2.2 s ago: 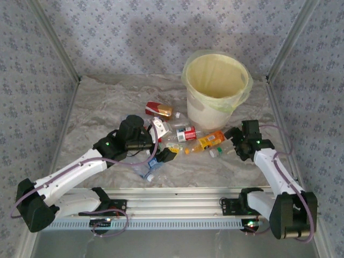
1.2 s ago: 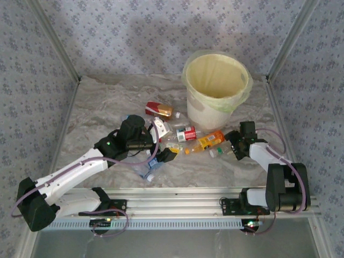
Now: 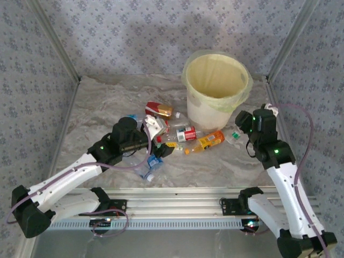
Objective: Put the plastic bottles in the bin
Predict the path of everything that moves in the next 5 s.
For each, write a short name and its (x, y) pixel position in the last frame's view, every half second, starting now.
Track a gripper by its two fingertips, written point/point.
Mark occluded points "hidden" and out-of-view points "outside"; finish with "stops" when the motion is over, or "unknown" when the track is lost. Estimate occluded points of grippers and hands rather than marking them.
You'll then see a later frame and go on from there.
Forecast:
clear bottle with green neck band: (243, 127) (233, 105) (224, 83) (218, 70) hidden hidden hidden hidden hidden hidden hidden
robot's left gripper: (164, 124)/(175, 143) (164, 124)/(175, 142) (163, 123)/(175, 142) (163, 124)/(175, 142) (163, 124)/(175, 142) (163, 124)/(175, 142) (163, 124)/(175, 142) (153, 122)/(168, 136) (111, 135)/(132, 135) (101, 145)/(120, 138) (104, 150)/(122, 143)
robot's right gripper: (243, 115)/(254, 122) (231, 84)/(247, 86) (215, 58)/(231, 57) (211, 72)/(224, 71) (207, 84)/(221, 84) (206, 80)/(225, 81) (209, 84)/(229, 84) (195, 119)/(213, 113) (183, 139)/(198, 132) (178, 142)/(192, 135) (175, 144)/(190, 136)

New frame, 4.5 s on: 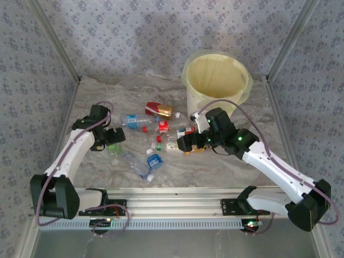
bottle with lime green label: (114, 147) (114, 147) (114, 147) (115, 146) (115, 145) (116, 143) (121, 133) (141, 127) (157, 127) (166, 128) (174, 129)
robot's left gripper: (101, 145)/(120, 139) (104, 150)/(122, 143) (107, 152)/(123, 146) (110, 153)/(124, 149) (112, 154)/(123, 150) (111, 153)/(122, 149) (114, 142)/(124, 139) (141, 132)/(149, 132) (156, 137)/(163, 138) (162, 137)/(169, 139) (164, 136)/(176, 141)
robot's right gripper: (178, 142)/(192, 135) (175, 143)/(190, 136) (174, 143)/(189, 136) (175, 143)/(190, 136) (175, 142)/(191, 135) (176, 141)/(192, 135) (177, 135)/(192, 132) (170, 125)/(182, 126) (163, 121)/(175, 123) (159, 120)/(171, 122) (165, 120)/(173, 122)

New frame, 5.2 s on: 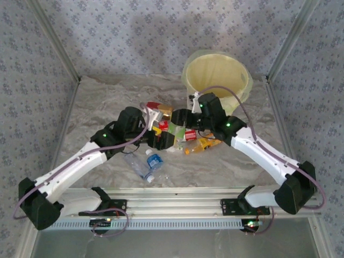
bottle with lime green label: (177, 130) (193, 107) (209, 85) (212, 84) (212, 89) (211, 94) hidden hidden (219, 97) stops
robot's left gripper: (161, 132)/(175, 138) (151, 122)/(165, 133) (140, 124)/(155, 139) (136, 125)/(151, 141) (138, 125)/(153, 142) (142, 129)/(156, 144) (144, 129)/(158, 144) (138, 137)/(156, 142) (123, 151)/(142, 151) (125, 149)/(141, 155) (129, 147)/(144, 155)
robot's right gripper: (171, 117)/(180, 120) (188, 94)/(197, 95) (205, 65)/(216, 66) (211, 57)/(223, 58) (206, 76)/(218, 75) (204, 81)/(220, 81) (208, 83)/(226, 83) (197, 110)/(214, 105) (179, 144)/(192, 133) (172, 151)/(183, 139) (170, 152)/(179, 139)

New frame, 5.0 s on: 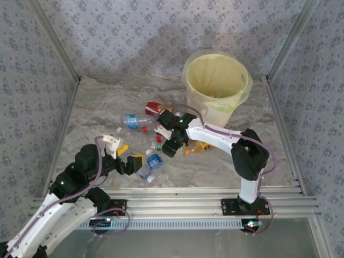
clear bottle with white label and green band: (169, 146) (169, 146) (168, 148) (175, 125) (182, 101) (200, 70) (211, 71) (216, 77) hidden hidden hidden
robot's left gripper: (129, 147)/(143, 155) (132, 149)/(145, 158) (132, 149)/(146, 158) (132, 148)/(145, 158) (134, 140)/(147, 154) (141, 133)/(154, 148) (138, 131)/(152, 145) (140, 133)/(154, 146) (140, 134)/(154, 148) (127, 140)/(143, 152) (122, 150)/(139, 157)
robot's right gripper: (170, 152)/(179, 139) (170, 154)/(178, 142) (171, 154)/(177, 145) (170, 148)/(177, 139) (175, 123)/(184, 116) (197, 81)/(209, 77) (209, 81)/(220, 79) (211, 86)/(225, 84) (211, 84)/(227, 82) (189, 108)/(206, 100) (166, 145)/(180, 135)

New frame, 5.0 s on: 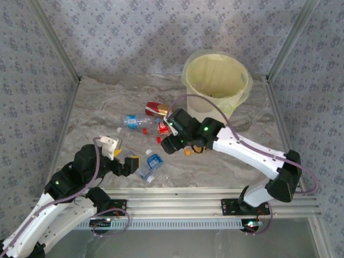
bottle with dark blue label: (157, 165) (157, 165) (157, 165) (157, 164) (170, 142) (186, 114) (208, 86) (219, 72) (214, 83) (212, 95) (212, 95)
robot's left gripper: (122, 150)/(139, 157) (123, 152)/(139, 160) (123, 153)/(139, 161) (123, 153)/(139, 161) (126, 151)/(141, 159) (132, 140)/(147, 152) (131, 139)/(147, 149) (121, 151)/(140, 151) (116, 159)/(136, 154) (117, 165)/(134, 155) (122, 166)/(135, 154)
robot's right gripper: (167, 144)/(181, 135) (156, 154)/(171, 148) (151, 162)/(165, 158) (151, 161)/(164, 158) (158, 151)/(170, 148) (178, 115)/(190, 112) (202, 74)/(215, 73) (210, 66)/(223, 68) (206, 77)/(221, 79) (210, 77)/(226, 78) (195, 99)/(213, 94)

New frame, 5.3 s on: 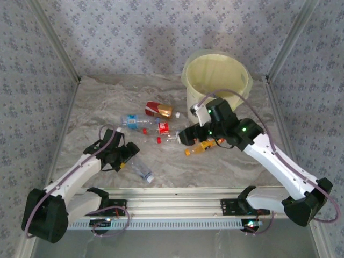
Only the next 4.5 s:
clear bluish bottle with white cap: (137, 165) (139, 164) (141, 162) (146, 157) (159, 143) (184, 106) (210, 78) (220, 79) (223, 89) (224, 91)
robot's left gripper: (125, 163)/(136, 152) (129, 161)/(137, 155) (132, 158)/(138, 151) (134, 156)/(140, 149) (135, 154)/(143, 139) (141, 135)/(151, 130) (155, 137)/(169, 142) (163, 141)/(178, 151) (177, 144)/(188, 155) (190, 142)/(198, 152)
robot's right gripper: (181, 135)/(196, 127) (166, 158)/(180, 152) (148, 162)/(162, 161) (140, 163)/(152, 163) (148, 157)/(156, 157) (177, 115)/(186, 113) (207, 81)/(218, 80) (212, 83)/(228, 82) (221, 94)/(240, 94) (225, 123)/(242, 125)

